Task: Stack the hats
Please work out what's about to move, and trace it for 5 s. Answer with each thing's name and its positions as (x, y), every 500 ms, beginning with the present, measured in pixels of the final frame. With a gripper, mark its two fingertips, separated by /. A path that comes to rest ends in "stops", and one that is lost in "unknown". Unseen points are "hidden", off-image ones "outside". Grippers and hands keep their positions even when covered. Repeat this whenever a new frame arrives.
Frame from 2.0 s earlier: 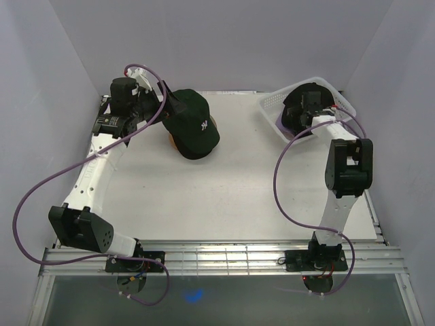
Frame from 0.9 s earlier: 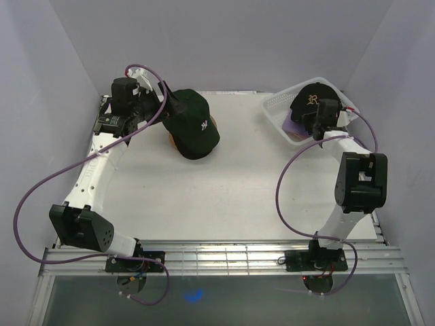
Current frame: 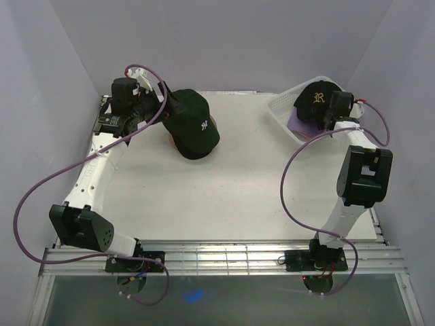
black cap with gold R: (318, 103) (318, 100) (318, 98) (318, 94) (318, 65) (275, 66) (231, 67) (200, 75) (188, 90) (185, 90) (183, 89)
robot's left gripper: (167, 114)/(185, 107) (166, 114)/(185, 107) (166, 114)/(184, 106) (165, 113)/(184, 105) (165, 112)/(183, 105) (164, 108)/(183, 101) (164, 99)/(182, 91) (162, 94)/(180, 86) stops
robot's right gripper: (313, 110)/(316, 120) (316, 107)/(318, 115) (315, 108)/(315, 109) (315, 100)/(315, 101) (320, 77)/(321, 78) (317, 67)/(317, 68) (257, 67)/(257, 68) (212, 93)/(212, 94) (204, 111)/(204, 112) (197, 103)/(197, 104) (196, 108)/(197, 109)

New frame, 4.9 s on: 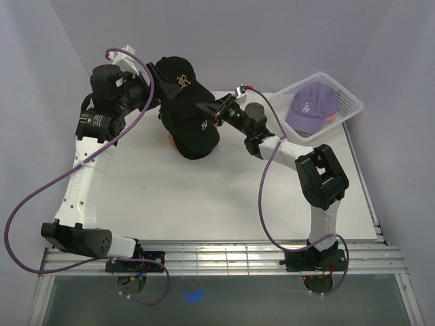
black cap with gold R: (183, 88) (187, 102) (191, 111) (191, 115) (189, 118) (187, 119) stops
robot's left gripper: (160, 95)/(179, 87) (160, 98)/(179, 90) (161, 104)/(180, 96) (163, 107)/(182, 99) (163, 112)/(182, 104) (160, 114)/(179, 105) (160, 116)/(179, 107) (157, 104)/(176, 95) (157, 98)/(176, 89) (158, 94)/(177, 85) (160, 95)/(178, 86)
robot's right gripper: (196, 105)/(196, 105) (201, 121)/(201, 121) (207, 130)/(207, 131) (207, 137)/(207, 138) (203, 140)/(204, 141) (202, 142)/(202, 143) (203, 145)/(206, 153) (206, 145)/(212, 157) (240, 114)/(246, 127) (299, 94)/(304, 111) (297, 111)/(306, 128)

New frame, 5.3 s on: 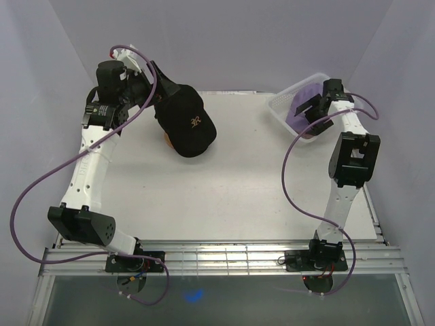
purple LA cap: (313, 108) (314, 108) (316, 106) (318, 101) (320, 98) (315, 110) (315, 111) (315, 112) (314, 112) (310, 113) (311, 113)
robot's left gripper: (160, 95)/(178, 86) (162, 97)/(180, 88) (162, 97)/(180, 89) (162, 97)/(181, 89) (162, 97)/(181, 89) (162, 97)/(181, 89) (163, 97)/(182, 89) (162, 97)/(182, 89) (165, 100)/(184, 92) (167, 102)/(186, 94) (167, 102)/(186, 94)
robot's right gripper: (296, 116)/(307, 133) (293, 122)/(304, 138) (303, 129)/(308, 136) (313, 124)/(314, 126) (320, 117)/(321, 120) (321, 108)/(325, 123) (311, 113)/(316, 132) (321, 94)/(330, 107) (321, 88)/(328, 95) (310, 93)/(321, 99) (312, 93)/(323, 98)

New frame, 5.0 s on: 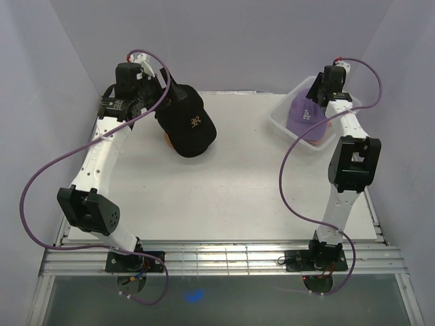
purple LA cap: (311, 113) (311, 113) (311, 113) (311, 112) (312, 103) (315, 82) (290, 64) (243, 67) (192, 88) (186, 92) (178, 101)
robot's left gripper: (167, 102)/(186, 94) (167, 102)/(186, 94) (168, 102)/(187, 94) (168, 102)/(188, 95) (169, 103)/(188, 95) (169, 103)/(188, 95) (170, 102)/(189, 94) (170, 86)/(187, 77) (166, 83)/(183, 74) stops
robot's right gripper: (312, 94)/(323, 99) (312, 93)/(319, 96) (311, 98)/(318, 101) (310, 100)/(316, 102) (316, 92)/(317, 92) (325, 67)/(326, 67) (314, 39)/(314, 39) (244, 39)/(245, 39) (194, 67)/(195, 67) (184, 72)/(184, 73) (176, 80)/(176, 80)

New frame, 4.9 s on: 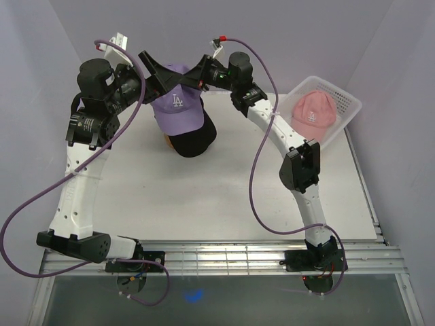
purple LA cap: (177, 100) (181, 108) (183, 110) (184, 112) (183, 113) stops
robot's left gripper: (165, 84)/(182, 75) (165, 86)/(182, 77) (166, 93)/(184, 84) (161, 94)/(180, 85) (154, 94)/(175, 86) (150, 91)/(171, 84) (150, 93)/(171, 86) (150, 92)/(171, 84) (150, 93)/(171, 86) stops
robot's right gripper: (176, 80)/(177, 80) (183, 95)/(183, 95) (193, 94)/(193, 94) (192, 105)/(192, 105) (189, 108)/(190, 109) (189, 108)/(196, 112) (212, 120)/(218, 124) (209, 123)/(213, 127) (209, 122)/(212, 127) (206, 123)/(209, 129) (203, 122)/(204, 127)

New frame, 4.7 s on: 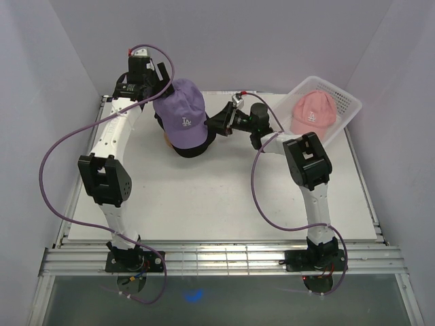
robot's right gripper: (204, 123)/(206, 128) (204, 121)/(204, 125) (201, 120)/(201, 124) (197, 133)/(196, 138) (198, 130)/(198, 130) (206, 133)/(206, 133) (209, 135)/(209, 136) (214, 138)/(216, 145) (218, 137)/(221, 144) (208, 96)/(213, 104) (199, 98)/(203, 106)

